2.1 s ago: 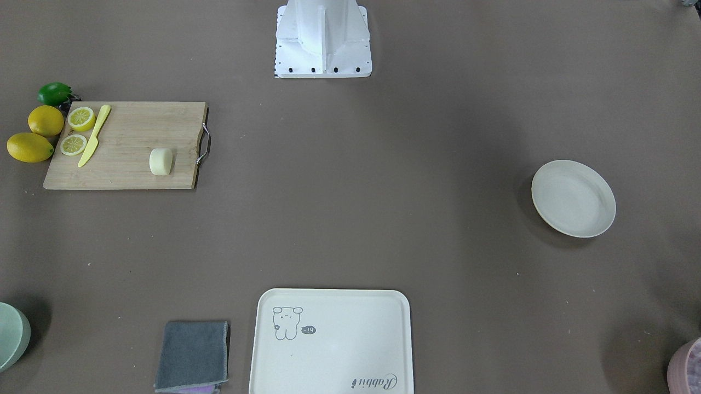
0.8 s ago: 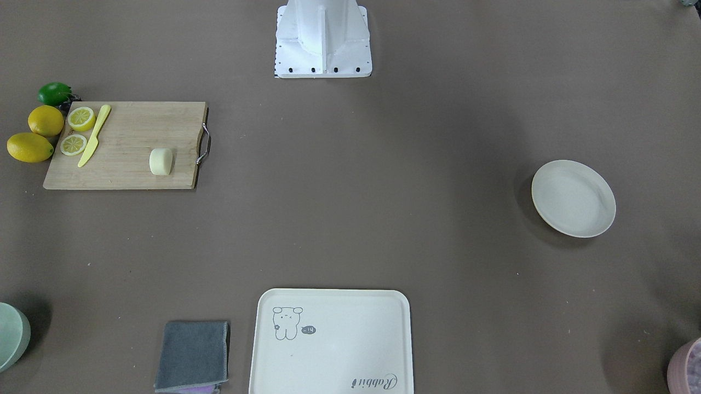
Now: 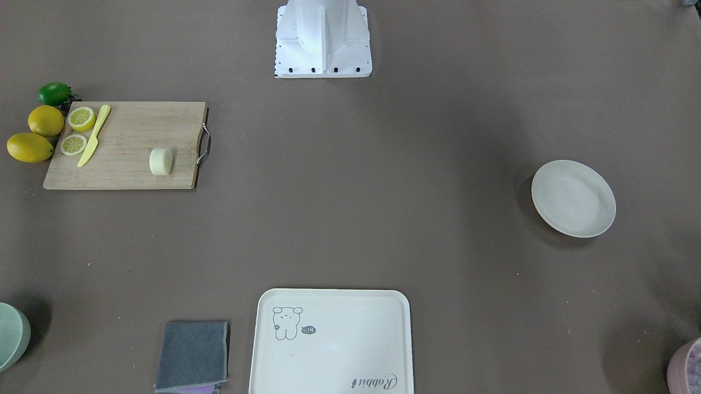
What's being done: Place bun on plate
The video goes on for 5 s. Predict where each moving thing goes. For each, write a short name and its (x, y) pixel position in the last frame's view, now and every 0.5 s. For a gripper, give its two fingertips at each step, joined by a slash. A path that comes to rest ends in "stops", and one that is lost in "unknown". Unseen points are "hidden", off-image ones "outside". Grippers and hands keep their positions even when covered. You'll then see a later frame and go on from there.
round white plate: (574, 198) (574, 198) (574, 198) (574, 198) (574, 198) (575, 200) (578, 204) (580, 209) (584, 216) (550, 228) (470, 230)
robot's left gripper: outside outside (672, 214)/(632, 207) (650, 223)/(616, 214) (622, 223)/(591, 212) (611, 220)/(585, 210) (608, 216)/(593, 211) (616, 218)/(613, 217) (632, 222)/(630, 222) (593, 239)/(591, 238) (470, 236)/(468, 236)

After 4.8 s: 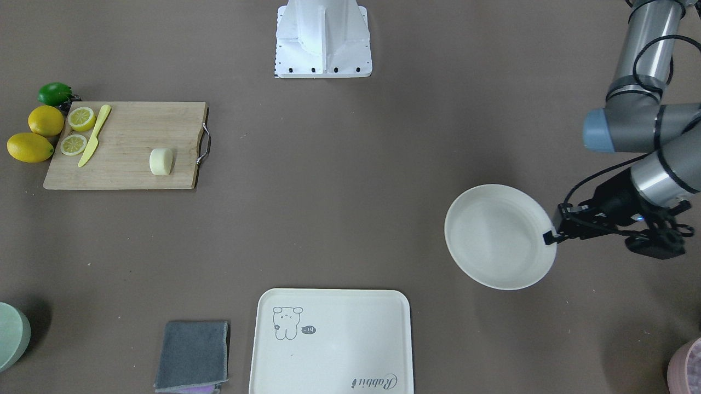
round white plate: (501, 236) (416, 220) (337, 204) (326, 191) (316, 179) stops
robot's left gripper: (517, 240)/(515, 240) (405, 221)/(404, 221) (364, 192)/(362, 191) (359, 180)/(355, 178) (401, 189)/(368, 176) (477, 212)/(440, 196) (536, 228)/(497, 215) (557, 224)/(518, 212) (559, 223)/(519, 211) (563, 223)/(523, 211) (567, 218)/(527, 206)
robot's right gripper: outside outside outside outside outside (40, 220)/outside (111, 198)/(66, 203) (165, 181)/(124, 189) (178, 169)/(138, 173) (175, 167)/(136, 170) (180, 165)/(142, 169)

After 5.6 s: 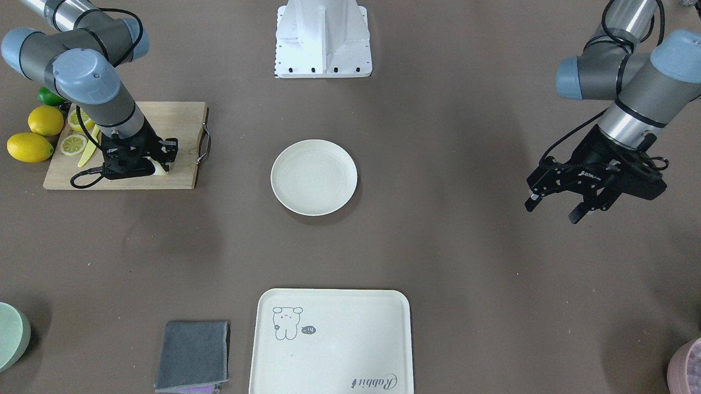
pale steamed bun: (161, 162) (160, 163) (189, 168) (232, 173) (278, 177) (310, 184) (314, 196) stops
robot's left gripper: (570, 221)/(530, 209) (565, 221)/(524, 210) (547, 218)/(507, 207) (543, 218)/(504, 208) (544, 219)/(505, 209) (545, 222)/(506, 212) (559, 227)/(519, 218) (641, 251)/(597, 245) outside outside outside
robot's right gripper: (173, 166)/(150, 168) (167, 167)/(162, 168) (195, 174)/(190, 175) (250, 175)/(246, 177) (294, 182)/(291, 184) (322, 170)/(305, 181) (324, 164)/(290, 185) (238, 201)/(197, 220) (108, 229)/(57, 247) outside outside

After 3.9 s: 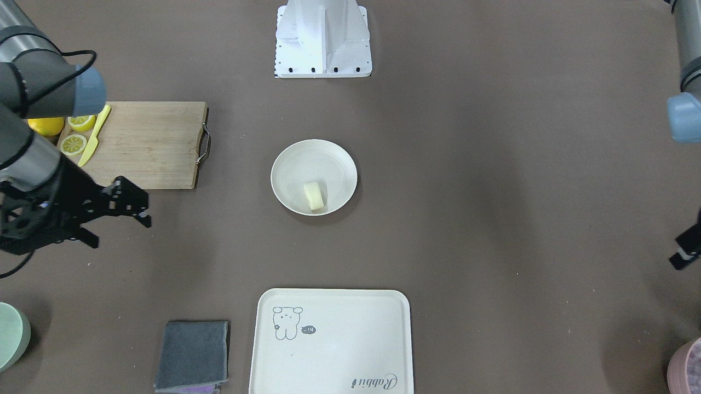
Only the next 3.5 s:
robot's left gripper: outside/(674, 265) outside outside outside outside stops
robot's right gripper: (150, 224)/(103, 242) (19, 232)/outside outside outside outside outside stops

